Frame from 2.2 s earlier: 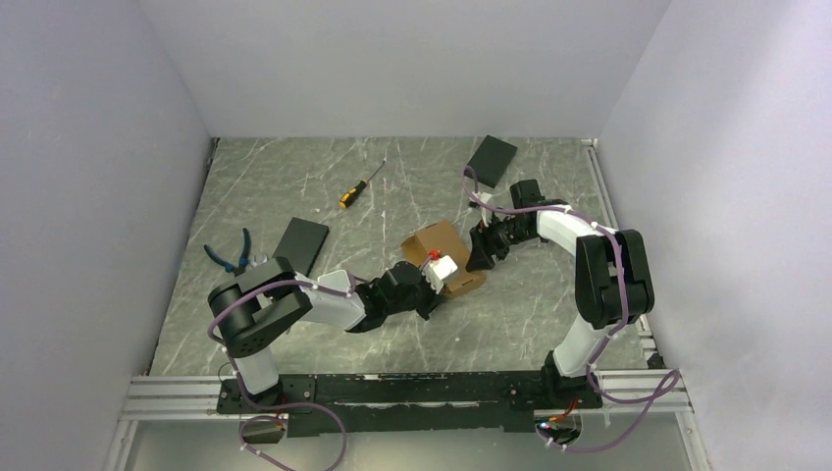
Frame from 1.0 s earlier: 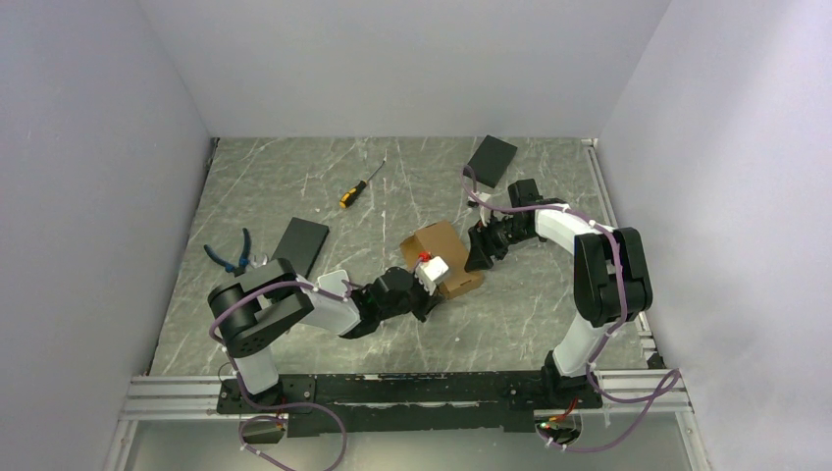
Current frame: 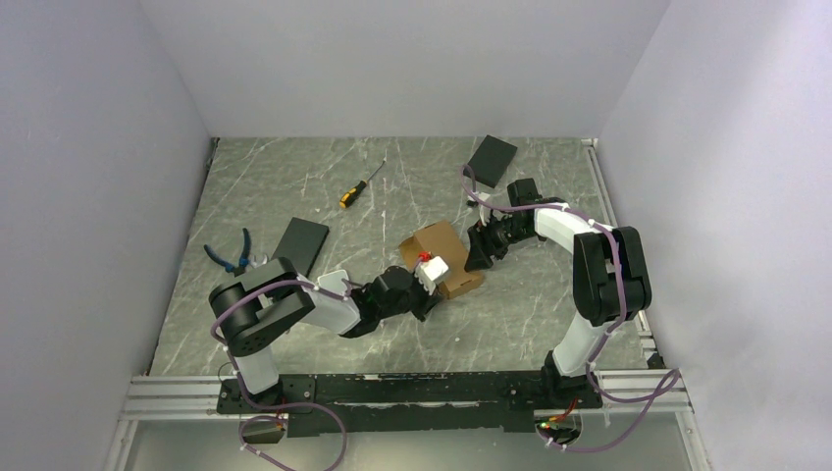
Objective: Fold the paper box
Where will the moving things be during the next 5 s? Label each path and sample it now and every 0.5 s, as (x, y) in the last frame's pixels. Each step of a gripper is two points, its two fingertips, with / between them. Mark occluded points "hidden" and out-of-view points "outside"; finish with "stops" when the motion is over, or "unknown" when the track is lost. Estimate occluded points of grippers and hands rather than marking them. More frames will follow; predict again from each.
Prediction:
robot's left gripper: (444, 298)/(444, 298) (445, 299)/(445, 299) (447, 297)/(447, 297) (442, 292)/(449, 301) (415, 287)/(422, 291) (409, 311)/(409, 311) (435, 300)/(435, 300) (441, 293)/(441, 293) (407, 296)/(407, 296) (398, 257)/(398, 257) (418, 235)/(418, 235)

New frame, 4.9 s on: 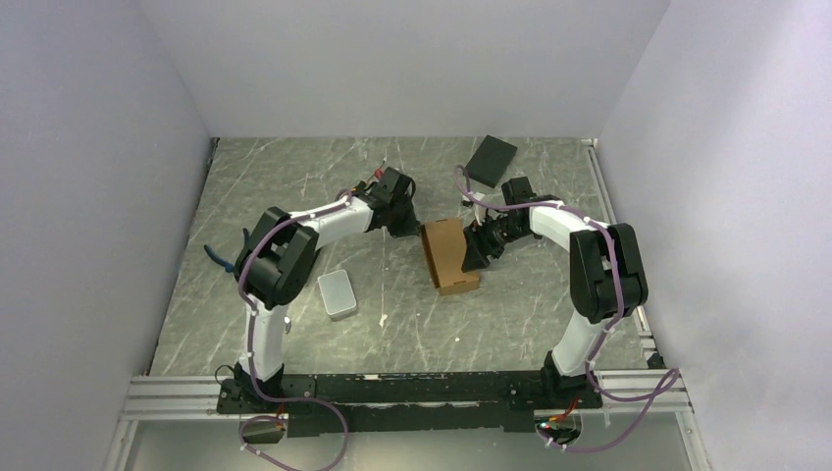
robot's left gripper: (419, 233)/(419, 233) (397, 257)/(397, 257) (398, 246)/(399, 246) (413, 238)/(413, 238) (422, 237)/(422, 237) (403, 246)/(405, 246) (429, 281)/(429, 281) (445, 274)/(445, 274) (412, 265)/(413, 264) (406, 244)/(406, 244) (415, 237)/(415, 237)
robot's right gripper: (462, 269)/(470, 259) (461, 269)/(473, 256) (466, 238)/(483, 231) (455, 232)/(464, 234) (452, 231)/(461, 232) (462, 224)/(475, 221) (462, 246)/(474, 243) (456, 253)/(467, 249) (466, 242)/(477, 239) (452, 219)/(466, 214) (440, 224)/(447, 223)

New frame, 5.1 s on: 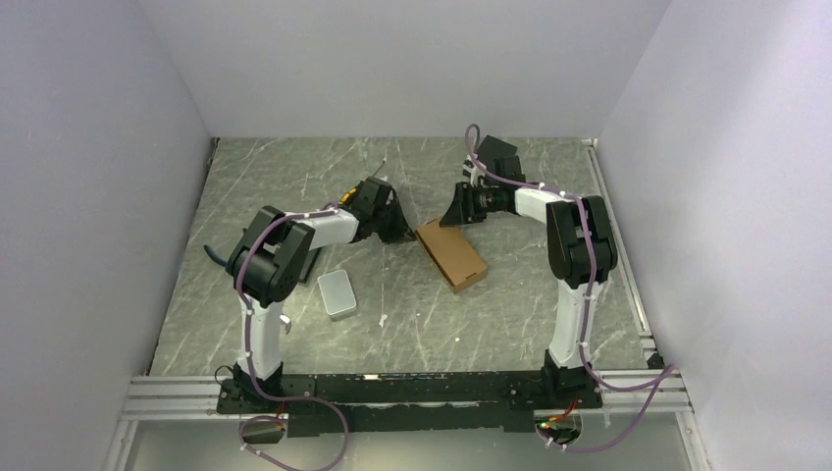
robot's left gripper: (415, 237)/(415, 237) (403, 242)/(403, 242) (419, 239)/(419, 239) (404, 248)/(407, 247) (423, 264)/(423, 264) (438, 263)/(438, 263) (409, 261)/(426, 259) (419, 267)/(439, 257) (436, 262)/(446, 255) (439, 257)/(440, 256) (434, 267)/(434, 267)
robot's right gripper: (439, 224)/(449, 223) (454, 217)/(467, 217) (445, 226)/(452, 225) (452, 221)/(467, 215) (464, 239)/(477, 236) (459, 245)/(467, 243) (471, 230)/(490, 213) (472, 242)/(486, 230) (469, 250)/(480, 247) (467, 247)/(480, 241) (460, 245)/(476, 241)

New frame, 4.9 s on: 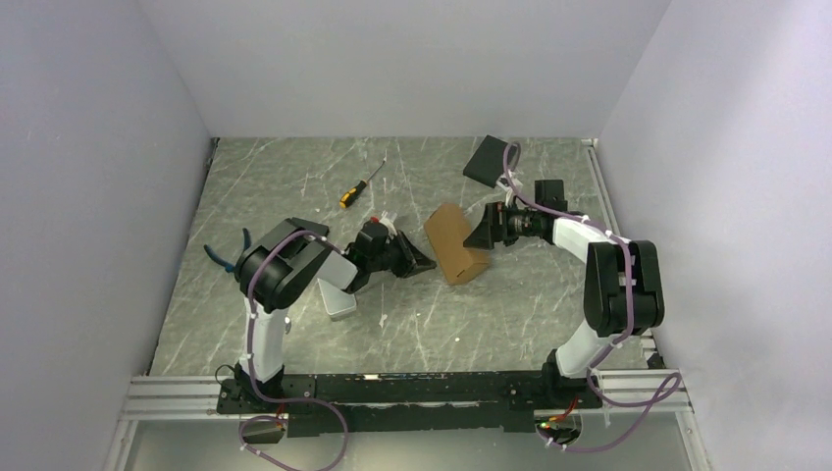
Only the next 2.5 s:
brown cardboard box: (456, 243) (459, 244) (461, 245) (449, 251) (438, 262) (431, 269)
robot's left gripper: (434, 265)/(435, 264) (432, 269)/(433, 269) (408, 256)/(411, 254) (372, 275)/(377, 273) (368, 279)/(375, 277) (363, 287)/(377, 284)
robot's right gripper: (463, 243)/(480, 238) (457, 250)/(471, 246) (461, 237)/(476, 225) (446, 256)/(456, 240) (433, 288)/(438, 265) (469, 258)/(484, 228)

